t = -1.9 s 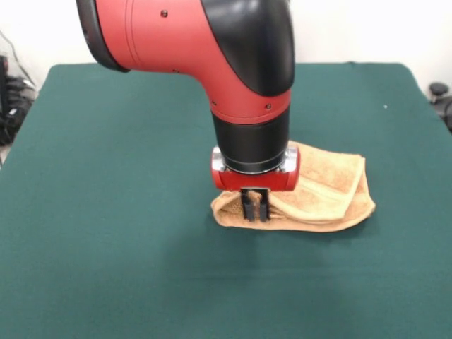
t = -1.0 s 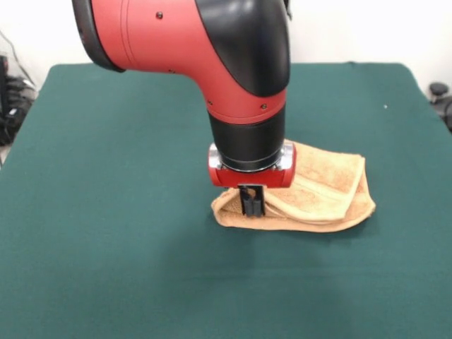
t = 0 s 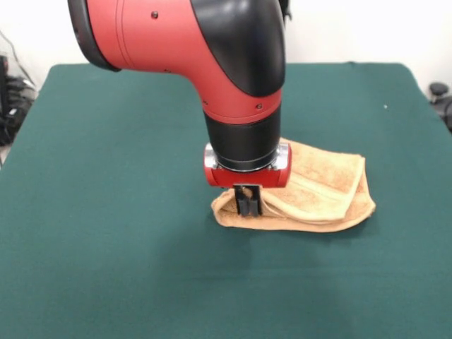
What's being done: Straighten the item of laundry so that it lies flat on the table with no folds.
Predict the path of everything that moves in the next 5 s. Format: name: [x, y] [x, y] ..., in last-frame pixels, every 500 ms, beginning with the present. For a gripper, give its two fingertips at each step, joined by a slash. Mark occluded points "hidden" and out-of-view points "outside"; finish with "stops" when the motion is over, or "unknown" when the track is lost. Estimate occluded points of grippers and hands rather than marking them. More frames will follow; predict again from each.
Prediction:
gripper: [251, 215]/[251, 215] [266, 216]/[237, 214] [267, 214]/[238, 213] [269, 203]/[239, 201] [269, 197]/[238, 195] [265, 195]/[234, 193] [261, 195]/[230, 193] [260, 197]/[228, 194] [257, 209]/[225, 206] [257, 210]/[226, 207] [259, 204]/[230, 201]

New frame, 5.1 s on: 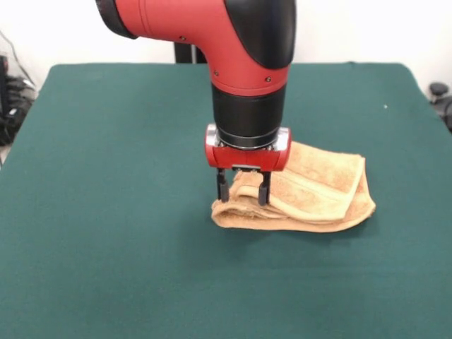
gripper: [264, 213]/[235, 210] [259, 217]/[230, 214] [257, 218]/[228, 215] [251, 218]/[233, 216] [242, 220]/[242, 220] [243, 218]/[243, 218] [240, 187]/[240, 187] [230, 143]/[230, 143] [166, 103]/[166, 103] [140, 125]/[140, 125] [171, 153]/[171, 153]

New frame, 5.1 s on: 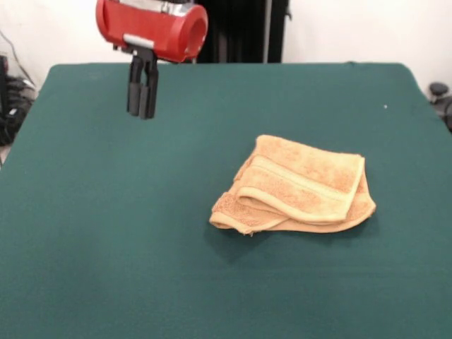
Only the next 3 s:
gripper: [142, 115]/[142, 115] [155, 139]/[155, 139] [187, 179]/[187, 179] [217, 203]/[201, 192] [240, 209]/[218, 190] [232, 218]/[215, 196] [234, 251]/[217, 228]

